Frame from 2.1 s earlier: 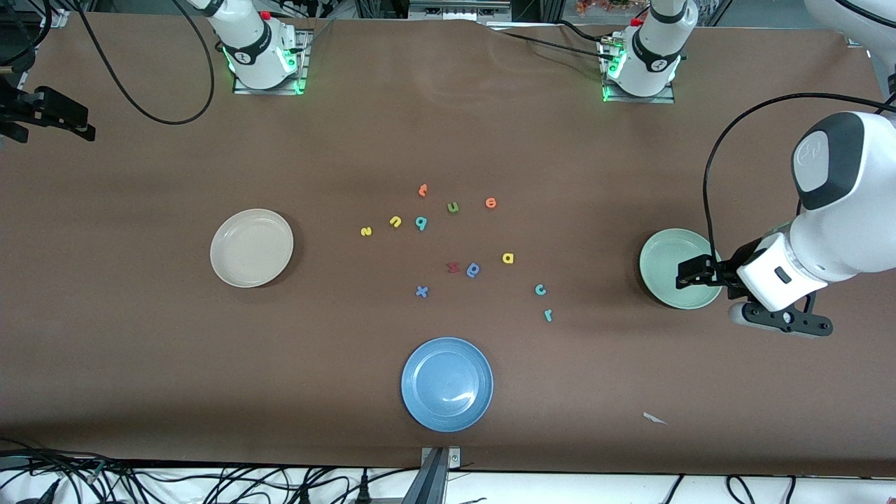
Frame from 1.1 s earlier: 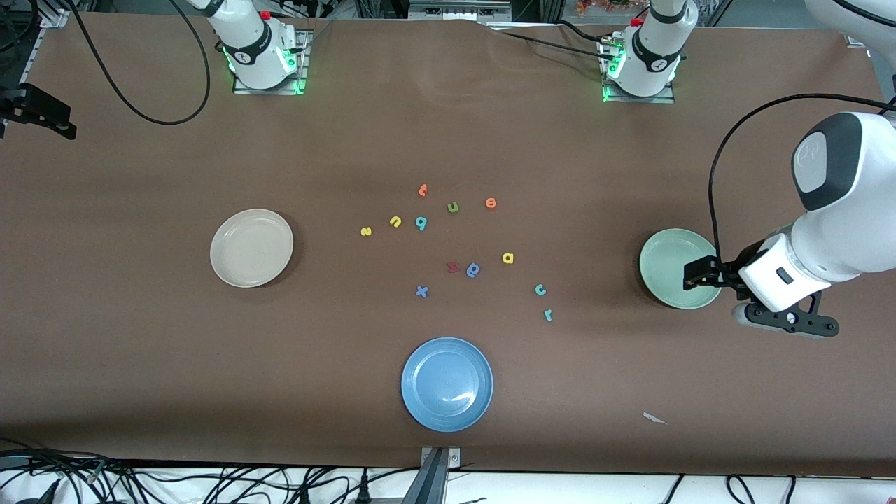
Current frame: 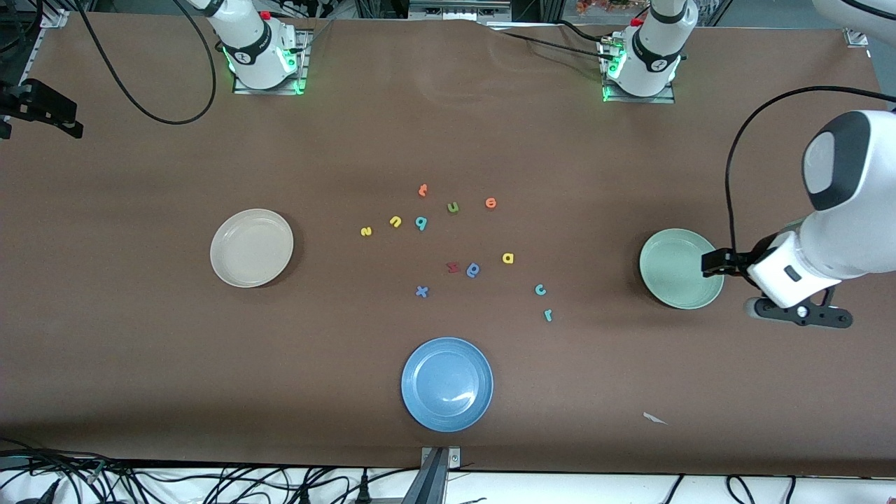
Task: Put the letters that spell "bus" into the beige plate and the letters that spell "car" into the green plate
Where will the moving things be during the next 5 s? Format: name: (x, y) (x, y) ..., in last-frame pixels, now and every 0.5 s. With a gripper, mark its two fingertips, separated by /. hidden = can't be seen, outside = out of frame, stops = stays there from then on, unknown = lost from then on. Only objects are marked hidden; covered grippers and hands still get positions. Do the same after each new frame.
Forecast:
robot's left gripper: (707, 271)/(759, 279) (725, 274)/(777, 280) (715, 274)/(764, 279) stops
robot's right gripper: (12, 133)/(78, 132) (20, 134)/(84, 132) (20, 134)/(84, 132) (25, 134)/(89, 132) (54, 130)/(117, 124) (74, 151)/(135, 143) (92, 157)/(151, 147) stops

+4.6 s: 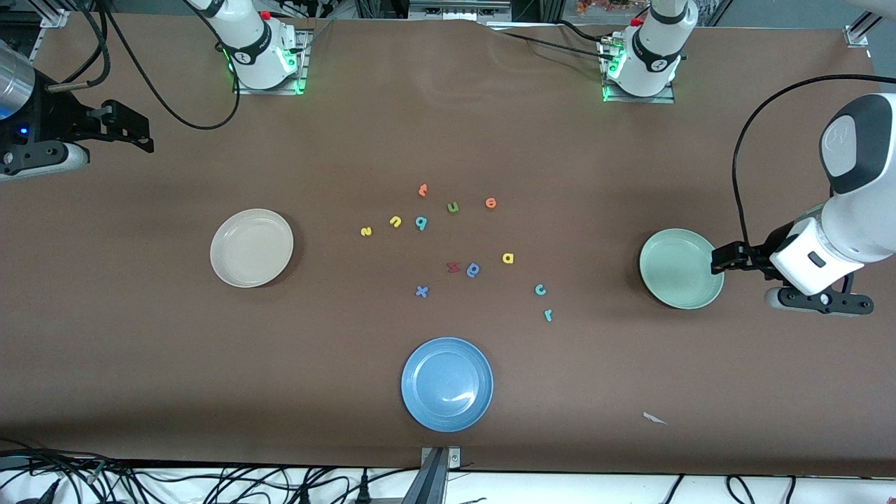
robot's left gripper: (714, 269)/(763, 274) (715, 269)/(764, 274) (713, 269)/(763, 274) (714, 269)/(763, 274) (714, 269)/(764, 274) (726, 268)/(776, 272) (644, 275)/(689, 277) (566, 306)/(603, 298) (529, 308)/(562, 294) (525, 303)/(550, 291) (526, 294)/(543, 285)
robot's right gripper: (91, 157)/(149, 147) (90, 157)/(149, 147) (90, 157)/(149, 147) (90, 157)/(149, 147) (88, 157)/(146, 148) (91, 159)/(149, 150) (91, 160)/(149, 151) (92, 160)/(149, 151) (116, 171)/(172, 160) (203, 206)/(250, 190) (276, 232)/(319, 222)

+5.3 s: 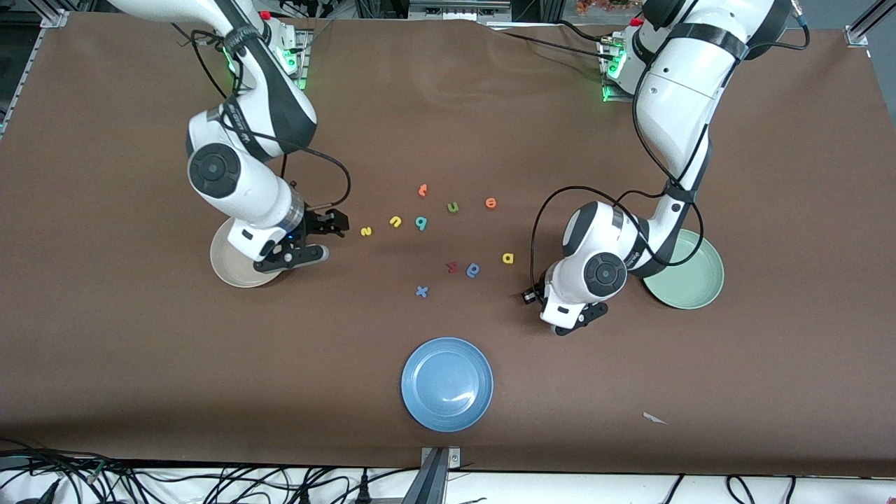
robot's left gripper: (530, 291)/(541, 286) (533, 290)/(542, 286) (594, 276)/(603, 274) (662, 264)/(672, 263) (663, 262)/(672, 261) (655, 269)/(677, 268) (613, 293)/(648, 285) (556, 321)/(588, 307) (544, 321)/(565, 311) stops
robot's right gripper: (300, 243)/(340, 234) (325, 241)/(363, 234) (340, 234)/(375, 227) (347, 233)/(381, 226) (349, 235)/(381, 228) (351, 235)/(378, 229) (353, 235)/(374, 230) (354, 235)/(372, 231) (356, 235)/(371, 231) (359, 235)/(370, 232) (344, 230)/(355, 228)

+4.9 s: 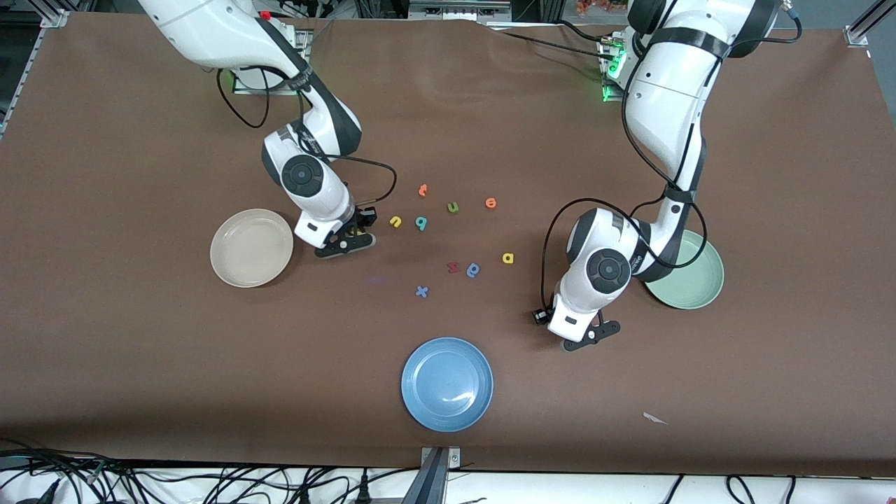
robot's left gripper: (540, 320)/(560, 312) (542, 320)/(555, 315) (547, 319)/(550, 317) (559, 322)/(563, 321) (642, 278)/(646, 278) (694, 252)/(698, 252) (680, 247)/(687, 248) (661, 261)/(695, 264) (586, 275)/(623, 272) (521, 280)/(556, 276) (498, 265)/(527, 262)
robot's right gripper: (350, 232)/(360, 230) (280, 227)/(292, 223) (240, 230)/(250, 225) (236, 233)/(252, 225) (246, 232)/(265, 224) (307, 219)/(328, 215) (364, 214)/(386, 212) (378, 219)/(399, 218) (383, 220)/(403, 219) stops

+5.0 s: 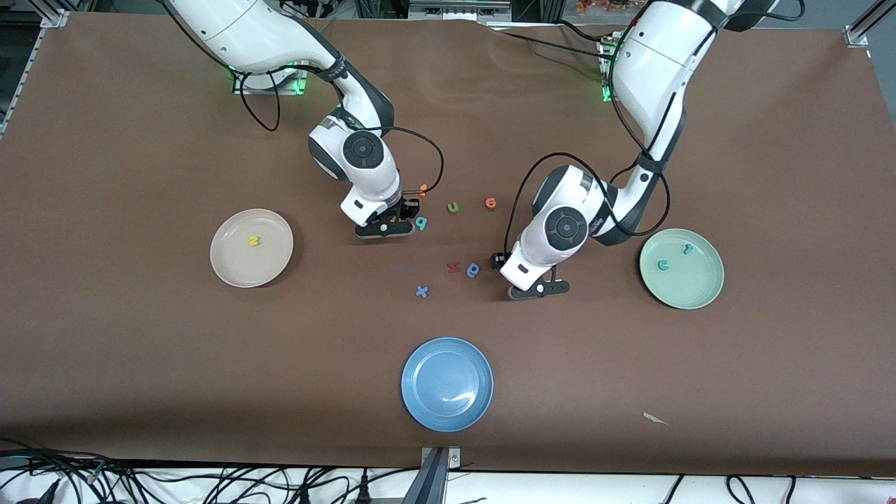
robot's left gripper: (498, 265)/(527, 262) (498, 262)/(524, 259) (501, 262)/(518, 260) (501, 261)/(511, 259) (521, 276)/(531, 274) (633, 272)/(644, 271) (676, 253)/(687, 254) (666, 251)/(680, 251) (683, 271)/(723, 272) (720, 286)/(766, 289) (748, 272)/(801, 276)
robot's right gripper: (387, 223)/(404, 221) (389, 223)/(400, 223) (366, 232)/(378, 231) (289, 241)/(301, 237) (264, 243)/(277, 237) (263, 242)/(289, 232) (341, 223)/(367, 219) (391, 218)/(417, 220) (404, 221)/(428, 224) (409, 220)/(429, 222) (413, 223)/(423, 224)

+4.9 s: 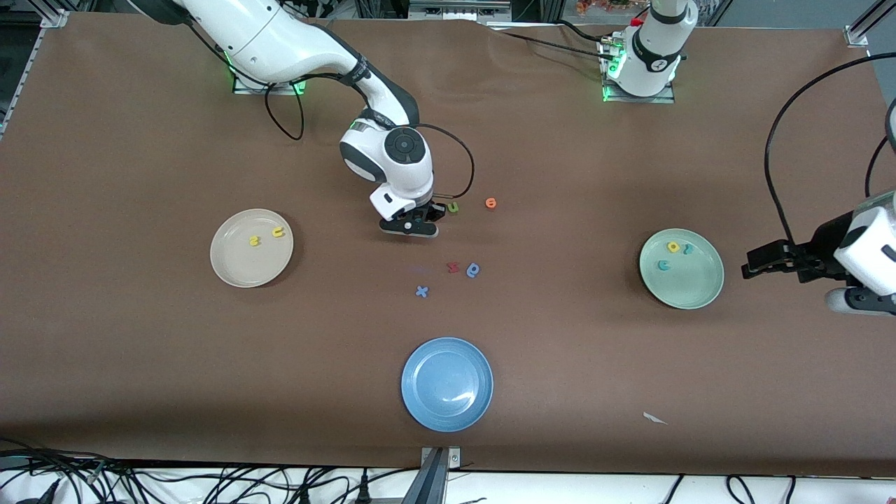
robot's right gripper: (414, 222)/(424, 223) (390, 235)/(400, 235) (306, 240)/(318, 238) (253, 237)/(264, 233) (243, 239)/(270, 229) (238, 233)/(272, 224) (209, 211)/(249, 202) (129, 190)/(180, 179) (108, 190)/(161, 177) (97, 182)/(152, 170) (83, 177)/(140, 165)

